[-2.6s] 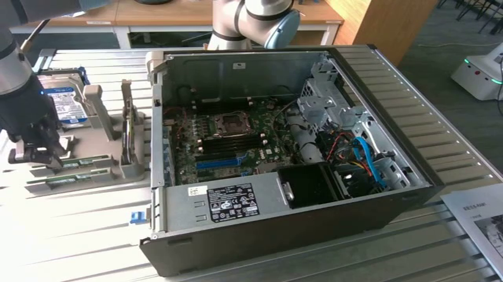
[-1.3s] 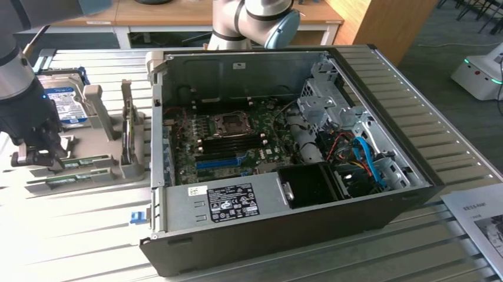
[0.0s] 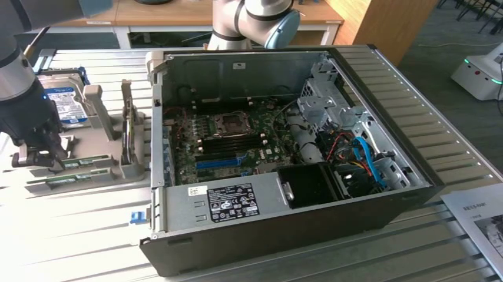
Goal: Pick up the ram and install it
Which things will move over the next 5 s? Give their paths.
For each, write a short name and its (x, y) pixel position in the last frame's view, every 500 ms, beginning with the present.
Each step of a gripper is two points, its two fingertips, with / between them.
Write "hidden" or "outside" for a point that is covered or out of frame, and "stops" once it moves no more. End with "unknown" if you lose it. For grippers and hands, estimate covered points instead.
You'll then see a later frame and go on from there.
black robot gripper: (56, 172)/(61, 164) (56, 172)/(61, 165) (56, 172)/(61, 165) (56, 173)/(61, 166) (57, 173)/(61, 166) (58, 174)/(62, 167) (59, 176)/(63, 169) (60, 177)/(64, 170) (61, 179)/(65, 172) (63, 180)/(67, 173) (65, 181)/(69, 174)

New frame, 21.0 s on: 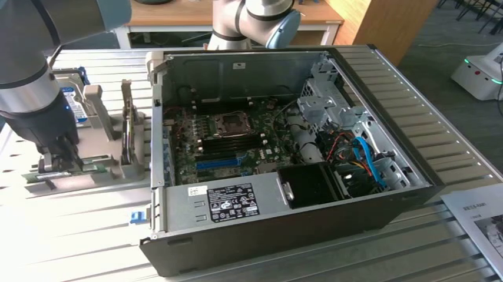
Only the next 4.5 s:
green RAM stick: (64, 173) (64, 172) (63, 170) (62, 169) (60, 167) (58, 165) (55, 162) (53, 159) (51, 157) (50, 155)
black robot gripper: (75, 172)/(75, 170) (74, 170)/(75, 169) (73, 169)/(74, 167) (72, 167)/(73, 166) (70, 165)/(71, 164) (69, 163)/(70, 162) (66, 160)/(67, 159) (64, 158)/(65, 156) (62, 155)/(63, 154) (61, 154)/(62, 152)

